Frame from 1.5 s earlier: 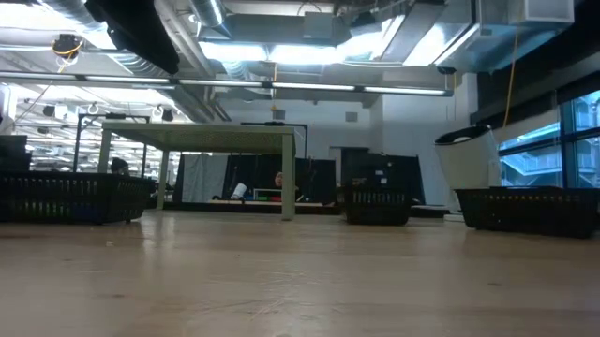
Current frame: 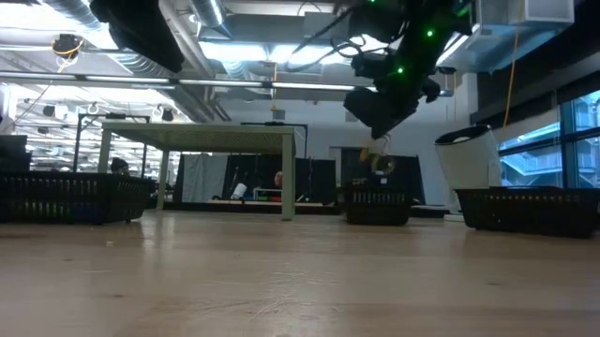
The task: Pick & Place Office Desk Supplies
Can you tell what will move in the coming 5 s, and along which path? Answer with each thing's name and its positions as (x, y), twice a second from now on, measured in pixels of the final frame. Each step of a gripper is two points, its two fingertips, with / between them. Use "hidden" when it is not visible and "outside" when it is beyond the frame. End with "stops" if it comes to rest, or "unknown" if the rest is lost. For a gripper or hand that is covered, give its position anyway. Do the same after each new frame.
yellow rubber bands: (378, 157) (387, 174) (397, 190) stops
robot's right gripper: (374, 137)/(374, 137) (370, 150)/(379, 148) (367, 126)/(380, 128) (520, 63)/(519, 91) outside outside outside outside outside (519, 119)/(519, 120) outside

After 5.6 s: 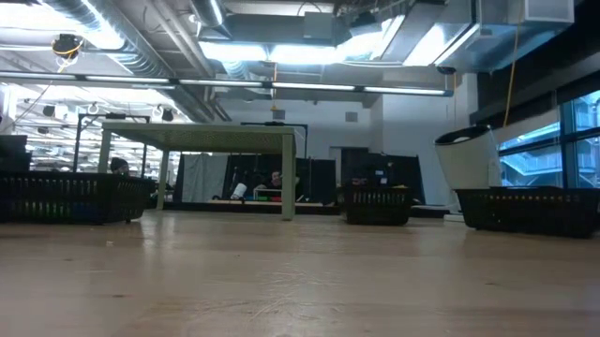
robot's left gripper: outside outside outside outside outside outside outside outside outside outside (110, 102)/(110, 102)

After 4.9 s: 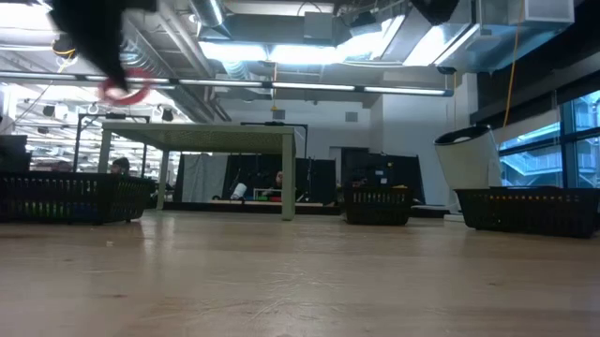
red spiral coil band: (125, 87) (95, 98) (76, 124) (69, 172) (67, 194) (67, 194) hidden hidden hidden hidden hidden
black plastic basket: (71, 197) (71, 197) (71, 197) (71, 197) (71, 197) (71, 197) (71, 197) (71, 197) (100, 196) (129, 196) (158, 196)
robot's left gripper: (139, 88)/(138, 87) (84, 109)/(84, 109) (87, 115)/(87, 115) (80, 153)/(81, 154) (97, 136)/(99, 138) (113, 151)/(112, 147) (116, 169)/(111, 170) (91, 202)/(78, 207) (101, 202)/(101, 202) (118, 180)/(117, 180) (145, 186)/(139, 187)

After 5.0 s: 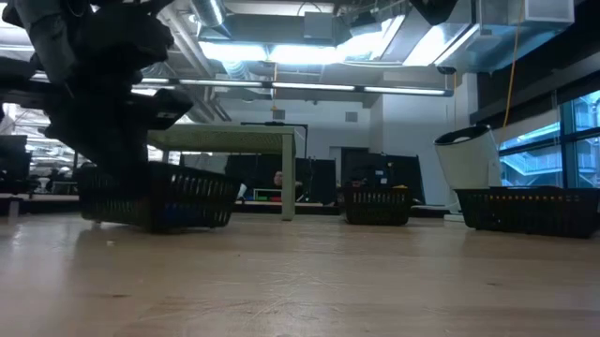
black plastic basket: (158, 196) (158, 198) (158, 200) (157, 200) (156, 200) (180, 175) (243, 111) (262, 70) (215, 78) (174, 100) (153, 104)
robot's left gripper: (145, 186)/(139, 187) (160, 175)/(139, 177) (222, 121)/(223, 108) (211, 173)/(231, 164) (204, 186)/(224, 190) (184, 201)/(187, 202) (219, 159)/(219, 159) (269, 54)/(269, 54) (205, 68)/(205, 68) (161, 99)/(161, 99) (142, 103)/(142, 103)

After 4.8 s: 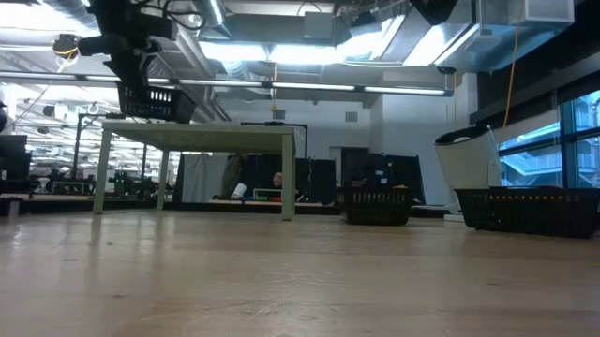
robot's left gripper: (146, 101)/(146, 101) (137, 106)/(137, 106) (137, 106)/(135, 107) (145, 93)/(140, 96) (151, 78)/(146, 84) (191, 63)/(188, 67) (210, 42)/(204, 34) (222, 60)/(216, 52) (234, 66)/(228, 58) (234, 62)/(228, 54) (230, 57)/(223, 48)
robot's right gripper: outside outside outside outside outside outside outside outside (416, 109)/(402, 113) (398, 184)/(392, 178) (397, 202)/(395, 199)

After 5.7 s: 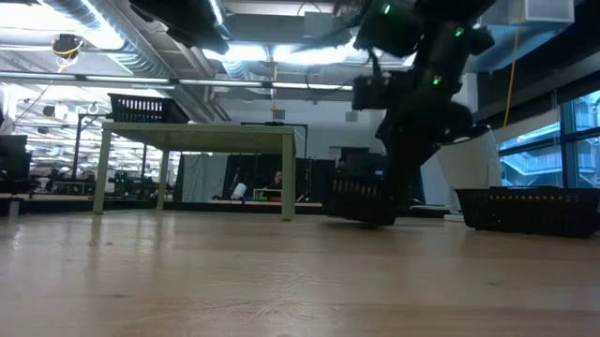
yellow rubber bands: hidden (352, 186) (336, 210) (327, 225) stops
black plastic basket: (363, 198) (316, 171) (276, 173) (269, 198) (269, 203) stops
robot's left gripper: (227, 53)/(218, 44) (221, 43)/(211, 30) (210, 20)/(197, 3) outside (195, 5)/outside (202, 10)/outside (232, 68)/(223, 61) (279, 133)/(271, 142) (297, 165)/(287, 181) (298, 173)/(290, 184) (295, 176)/(291, 182)
robot's right gripper: (385, 196)/(385, 196) (354, 168)/(354, 168) (307, 172)/(307, 172) (290, 172)/(291, 175) (305, 130)/(304, 140) (341, 119)/(331, 126) (350, 116)/(345, 124) (349, 143)/(350, 149) (343, 141)/(345, 146) (339, 139)/(342, 144) (338, 137)/(340, 143)

